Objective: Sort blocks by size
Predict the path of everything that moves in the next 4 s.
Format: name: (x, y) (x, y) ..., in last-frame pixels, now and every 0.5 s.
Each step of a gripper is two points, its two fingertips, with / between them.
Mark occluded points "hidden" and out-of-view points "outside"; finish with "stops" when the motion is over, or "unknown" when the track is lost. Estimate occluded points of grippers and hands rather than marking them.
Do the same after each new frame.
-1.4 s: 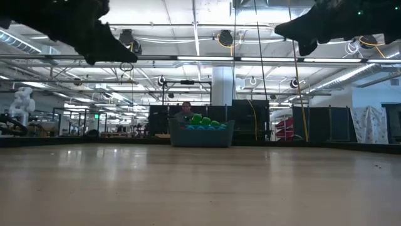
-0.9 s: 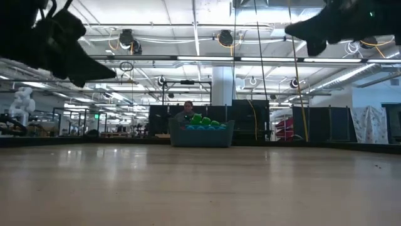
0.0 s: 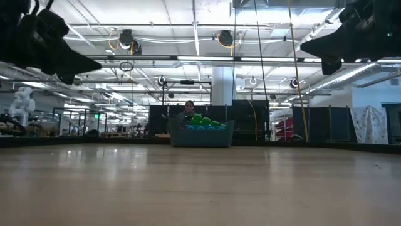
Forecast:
robot's left gripper: (101, 68)/(101, 68) (99, 62)/(99, 62) (99, 59)/(99, 59) (99, 64)/(99, 64) (100, 67)/(100, 67) stops
robot's right gripper: (300, 46)/(300, 46) (306, 51)/(306, 51) (313, 52)/(313, 52) (313, 58)/(313, 58) stops

